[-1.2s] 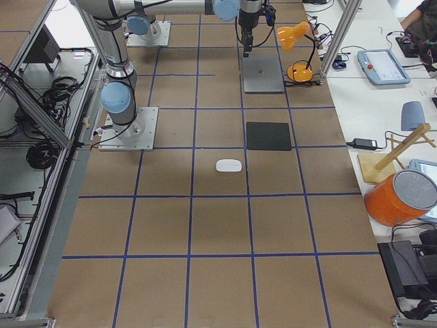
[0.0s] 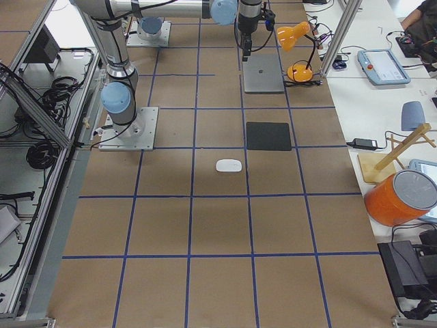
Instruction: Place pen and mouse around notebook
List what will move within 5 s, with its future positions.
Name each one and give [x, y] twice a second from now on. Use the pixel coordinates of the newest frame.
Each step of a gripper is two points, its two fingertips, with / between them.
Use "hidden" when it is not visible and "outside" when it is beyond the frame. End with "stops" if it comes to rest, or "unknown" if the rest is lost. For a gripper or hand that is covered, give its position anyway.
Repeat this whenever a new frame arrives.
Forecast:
white computer mouse: [229, 165] [229, 165] [229, 165] [229, 165] [229, 165] [229, 165] [235, 159] [247, 147] [266, 133] stops
pink pen: hidden hidden [218, 13] [218, 13] [218, 13] [218, 12] [221, 12] [225, 18] [230, 37] [228, 60] [224, 68]
left gripper: outside outside [219, 15]/[219, 11] [219, 15]/[219, 12] [219, 14]/[219, 12] [220, 13]/[220, 11] [223, 13]/[222, 11] [228, 17]/[225, 16] [234, 36]/[230, 35] [231, 58]/[227, 58] [228, 65]/[223, 64]
right gripper: [245, 61]/[245, 57] [243, 104]/[243, 99] [240, 147]/[240, 140] [236, 168]/[236, 160] [234, 172]/[234, 162] [233, 173]/[233, 162] [239, 166]/[239, 155] [251, 154]/[251, 143] [271, 138]/[270, 129] [272, 141]/[271, 131] [271, 130]/[271, 121]

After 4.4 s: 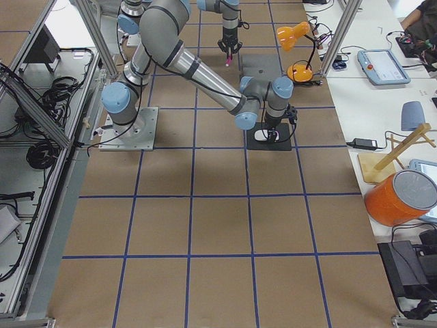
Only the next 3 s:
pink pen: [229, 59] [224, 67] [222, 72] stops
left gripper: [231, 57]/[227, 57] [229, 64]/[223, 63] [228, 67]/[220, 67] [232, 67]/[220, 65] outside outside outside
right gripper: [272, 142]/[271, 132] [271, 131]/[271, 122] [264, 112]/[264, 104] [247, 78]/[247, 72] [239, 60]/[239, 54] [241, 55]/[241, 50] [242, 52]/[242, 47]

